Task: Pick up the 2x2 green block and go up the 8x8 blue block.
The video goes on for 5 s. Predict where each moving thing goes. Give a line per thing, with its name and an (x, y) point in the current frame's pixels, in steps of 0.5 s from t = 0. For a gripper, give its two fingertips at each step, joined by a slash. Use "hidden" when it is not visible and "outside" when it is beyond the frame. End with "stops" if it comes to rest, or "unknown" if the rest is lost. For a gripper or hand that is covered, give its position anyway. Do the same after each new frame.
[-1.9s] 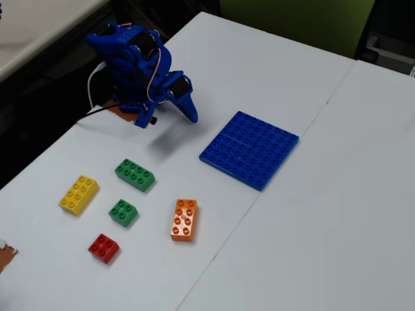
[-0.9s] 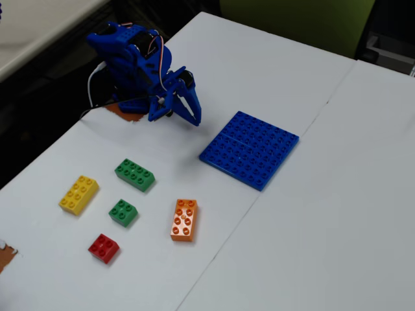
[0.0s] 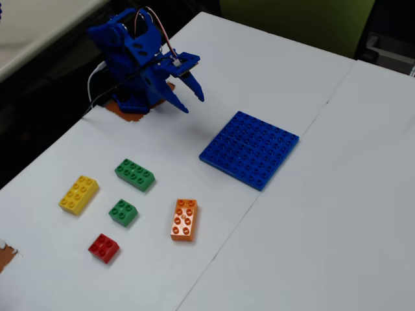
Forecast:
2x2 green block: (123, 213) (123, 213) (123, 213) (123, 213) (123, 213) (123, 213) (123, 213) (123, 210) (123, 195) (123, 179) (126, 156)
blue robot gripper: (187, 113)/(203, 101) (176, 124)/(198, 110) (142, 167)/(165, 153) (123, 196)/(146, 181) (112, 214)/(136, 199) (111, 220)/(133, 204) (113, 223)/(132, 205) (114, 221)/(131, 204) (114, 205)/(130, 189) (114, 188)/(129, 173) (117, 165)/(132, 150)

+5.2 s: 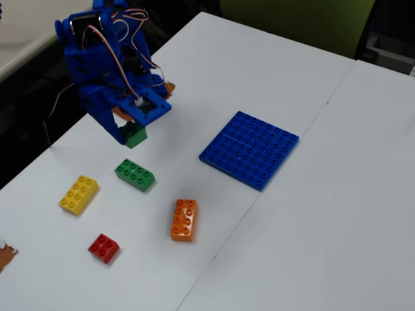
2x2 green block: (133, 135) (171, 41) hidden (278, 30) (259, 78) (250, 103) (255, 91) (255, 107) (247, 112) stops
blue robot gripper: (123, 144)/(139, 128) (163, 51)/(180, 30) outside (272, 43)/(282, 18) (254, 89)/(263, 70) (245, 112)/(254, 97) (252, 100)/(259, 85) (250, 117)/(260, 101) (240, 122)/(252, 106) stops

